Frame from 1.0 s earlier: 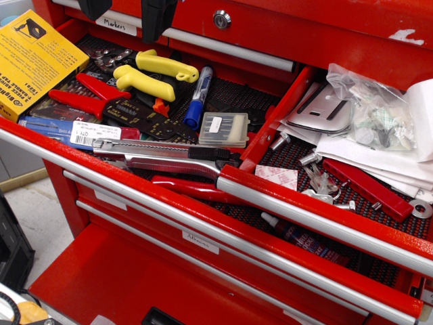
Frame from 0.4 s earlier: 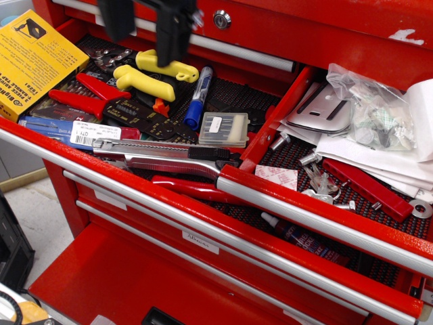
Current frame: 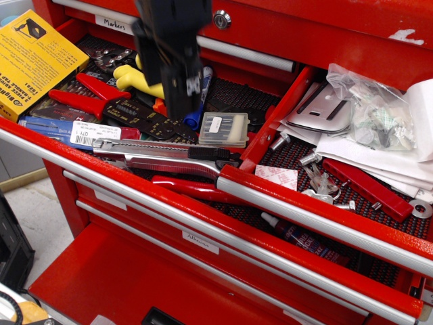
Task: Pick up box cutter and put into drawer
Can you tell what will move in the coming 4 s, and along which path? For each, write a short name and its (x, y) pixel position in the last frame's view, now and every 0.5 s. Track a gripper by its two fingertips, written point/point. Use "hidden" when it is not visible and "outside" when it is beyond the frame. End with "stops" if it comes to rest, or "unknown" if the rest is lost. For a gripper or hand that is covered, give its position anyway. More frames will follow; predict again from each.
silver box cutter: (169, 156) (169, 156) (169, 156) (172, 156) (175, 140) (211, 81) (306, 56) (310, 103) (313, 150)
black robot gripper: (152, 85)/(176, 119) (155, 129)/(174, 164) (153, 141)/(168, 175) (158, 149)/(167, 180) (158, 130)/(164, 157) (197, 78)/(216, 95) (291, 47)/(318, 63) (296, 66)/(336, 90) (301, 85)/(353, 117)

